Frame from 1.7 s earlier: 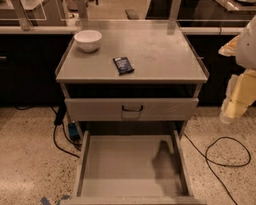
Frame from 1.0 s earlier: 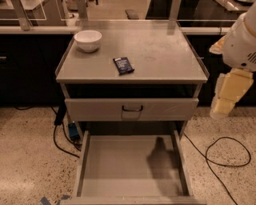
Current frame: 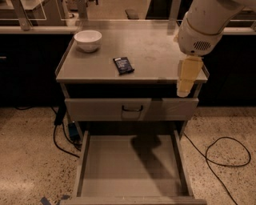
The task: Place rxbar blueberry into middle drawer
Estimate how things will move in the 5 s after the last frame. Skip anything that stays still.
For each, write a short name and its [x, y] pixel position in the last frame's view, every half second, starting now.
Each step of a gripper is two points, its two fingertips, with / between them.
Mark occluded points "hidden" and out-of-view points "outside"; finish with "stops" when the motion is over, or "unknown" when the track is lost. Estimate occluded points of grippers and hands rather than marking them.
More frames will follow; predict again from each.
robot gripper with yellow fingers: [182, 95]/[175, 44] [174, 91]/[166, 44] [165, 87]/[157, 44] [156, 83]/[147, 44] [148, 80]/[137, 44] [142, 77]/[130, 46] [138, 75]/[127, 47] [134, 74]/[125, 49] [130, 73]/[122, 51] [130, 76]/[122, 54] [130, 79]/[123, 56]

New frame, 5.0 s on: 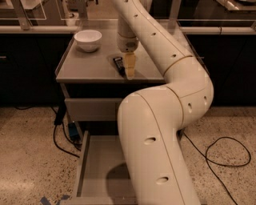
dark blue snack bar: [123, 65] [124, 66] [124, 67] [125, 70] [125, 70] [125, 70] [126, 64] [130, 58] [138, 57] [145, 67] [149, 78]
robot gripper with yellow fingers: [130, 79]/[123, 56] [130, 79]/[123, 58] [130, 79]/[123, 60] [129, 77]/[124, 63] [129, 76]/[124, 64] [129, 76]/[124, 64] [131, 70]/[124, 57] [136, 65]/[127, 50] [145, 65]/[134, 48] [152, 76]/[139, 57] [158, 88]/[143, 68]

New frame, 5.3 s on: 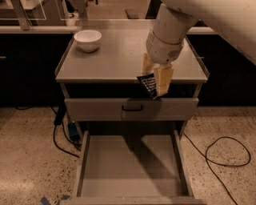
dark blue snack bar: [152, 85] [155, 94] [156, 110] [153, 123] [149, 140] [148, 143] [143, 152] [143, 159] [140, 167] [139, 168] [138, 169]
robot gripper with yellow fingers: [161, 95]/[146, 75] [163, 105]/[148, 84] [163, 121]/[149, 99] [160, 133]/[146, 112] [156, 149]/[143, 128] [154, 153]/[141, 132] [149, 162]/[138, 141] [148, 169]/[138, 148] [144, 177]/[137, 157] [143, 177]/[136, 158] [141, 178]/[135, 159]

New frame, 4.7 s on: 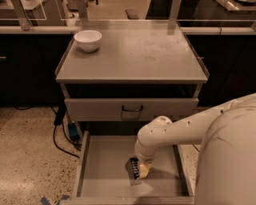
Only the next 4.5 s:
dark blue snack bar: [139, 168] [137, 169] [135, 171] [134, 173] [130, 175] [130, 176] [129, 173] [129, 170] stops
robot gripper with yellow fingers: [143, 177]/[136, 158] [141, 178]/[135, 160] [138, 178]/[134, 161] [137, 180]/[132, 164] [132, 182]/[129, 167] [133, 182]/[129, 167] [132, 180]/[129, 164] [133, 182]/[128, 159] [135, 187]/[127, 156] [147, 182]/[139, 151]

